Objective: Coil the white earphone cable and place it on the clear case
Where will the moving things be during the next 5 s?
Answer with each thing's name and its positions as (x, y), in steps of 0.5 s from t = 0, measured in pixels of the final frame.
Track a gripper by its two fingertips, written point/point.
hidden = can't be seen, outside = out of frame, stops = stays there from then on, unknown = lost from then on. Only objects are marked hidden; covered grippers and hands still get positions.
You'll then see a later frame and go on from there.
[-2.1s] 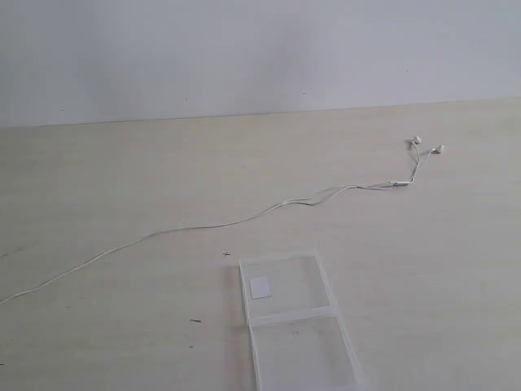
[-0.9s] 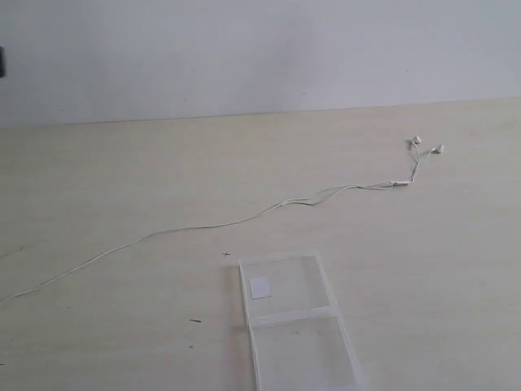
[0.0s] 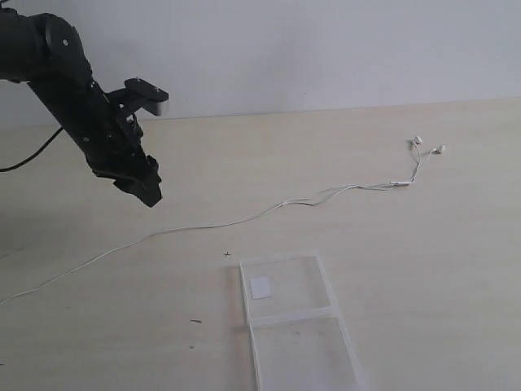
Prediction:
white earphone cable: (248, 218) (248, 218) (248, 218) (248, 218) (248, 218) (242, 206) (212, 169) (166, 147) (125, 146) (151, 150) (127, 162)
robot's left gripper: (137, 184)/(158, 200) (155, 193)/(171, 213) (163, 218)/(177, 239) (169, 226)/(177, 241) (174, 234)/(176, 238) (173, 222)/(173, 223) (151, 93)/(152, 94) outside outside stops

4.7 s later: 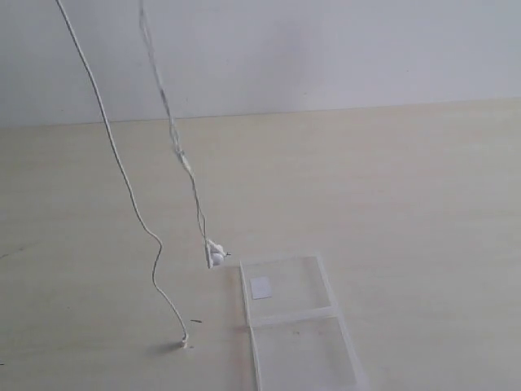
white earphone cable: (156, 155) (107, 167) (106, 163) (105, 159) (104, 155) (104, 153) (104, 151) (111, 157) (123, 154) (99, 158) (113, 150)
robot's right gripper: outside outside outside outside outside (236, 12)/(243, 9) (88, 35)/(132, 19) outside/(50, 40) (25, 66)/(46, 57) (31, 62)/(33, 61) (52, 55)/(53, 54)

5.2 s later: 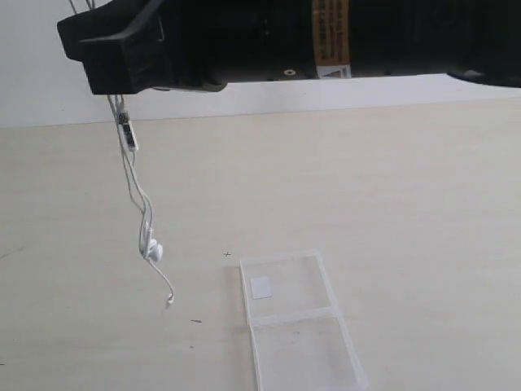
white earphone cable: (126, 143) (180, 126) (178, 109) (160, 107) (167, 110) (151, 122) (208, 122) (181, 130) (159, 143) stops
robot's left gripper: outside outside outside outside outside outside outside/(39, 167) (55, 100)/(95, 171) (70, 64)/(111, 127) (88, 25)/(124, 95) (127, 34)/(150, 78)
robot's right gripper: (66, 37)/(68, 36) outside outside outside outside outside outside outside outside outside outside

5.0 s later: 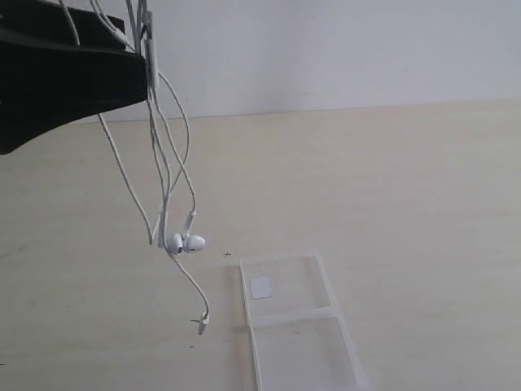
white earphone cable: (155, 143) (133, 122) (131, 119) (130, 116) (129, 112) (129, 109) (129, 104) (127, 99) (125, 94) (116, 88) (114, 83)
robot's left gripper: (127, 34)/(150, 78) (134, 36)/(152, 76) (134, 35)/(151, 75) (133, 23)/(151, 58) (126, 23)/(153, 55) (122, 10)/(156, 31) (137, 17)/(166, 35) (150, 32)/(164, 41) (150, 33)/(164, 42) (154, 35)/(159, 39) (152, 38)/(153, 39)

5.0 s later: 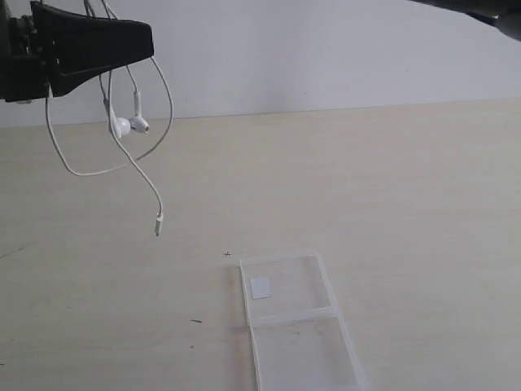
white earphone cable: (114, 83) (106, 81) (97, 78) (92, 74) (89, 67) (99, 68) (105, 72) (101, 80) (98, 81) (94, 87) (88, 112)
robot's left gripper: (152, 38)/(153, 39) (134, 30)/(135, 30) (124, 41)/(125, 41) (116, 33)/(117, 34) (107, 20)/(108, 21) (95, 24)/(96, 25) (95, 25)/(96, 25) (90, 29)/(91, 30) (85, 40)/(86, 41) (79, 46)/(80, 47) (80, 72)/(81, 73)
robot's right gripper: outside outside outside outside outside (233, 23)/(235, 24) (215, 69)/(217, 69) (158, 119)/(220, 94) (180, 102)/(242, 75) (194, 69)/(259, 42) (153, 87)/(215, 38)

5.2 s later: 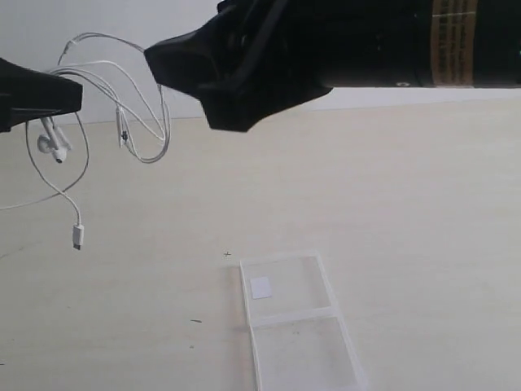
white earphone cable: (85, 122) (131, 114) (177, 106) (177, 99) (174, 103) (174, 103) (176, 98) (186, 156) (262, 204) (303, 254) (327, 283)
clear plastic case: (295, 319) (295, 319) (295, 319) (295, 319) (295, 319) (283, 322) stops
robot's left gripper: (79, 93)/(80, 94) (102, 66)/(103, 66) (176, 72)/(177, 72) (176, 65)/(177, 66) (175, 71)/(176, 71) (175, 71)/(176, 71) (175, 64)/(176, 64) (192, 133)/(193, 134) (258, 189)/(260, 190) (324, 258)/(325, 258) (322, 276)/(323, 277)
robot's right gripper: (154, 58)/(220, 16) outside (481, 84)/(482, 84) (397, 277)/(397, 277) (351, 314)/(351, 314) (335, 327)/(335, 327) (326, 303)/(326, 303) (422, 190)/(423, 190) (486, 156)/(487, 156) (505, 147)/(505, 147) (507, 149)/(508, 149)

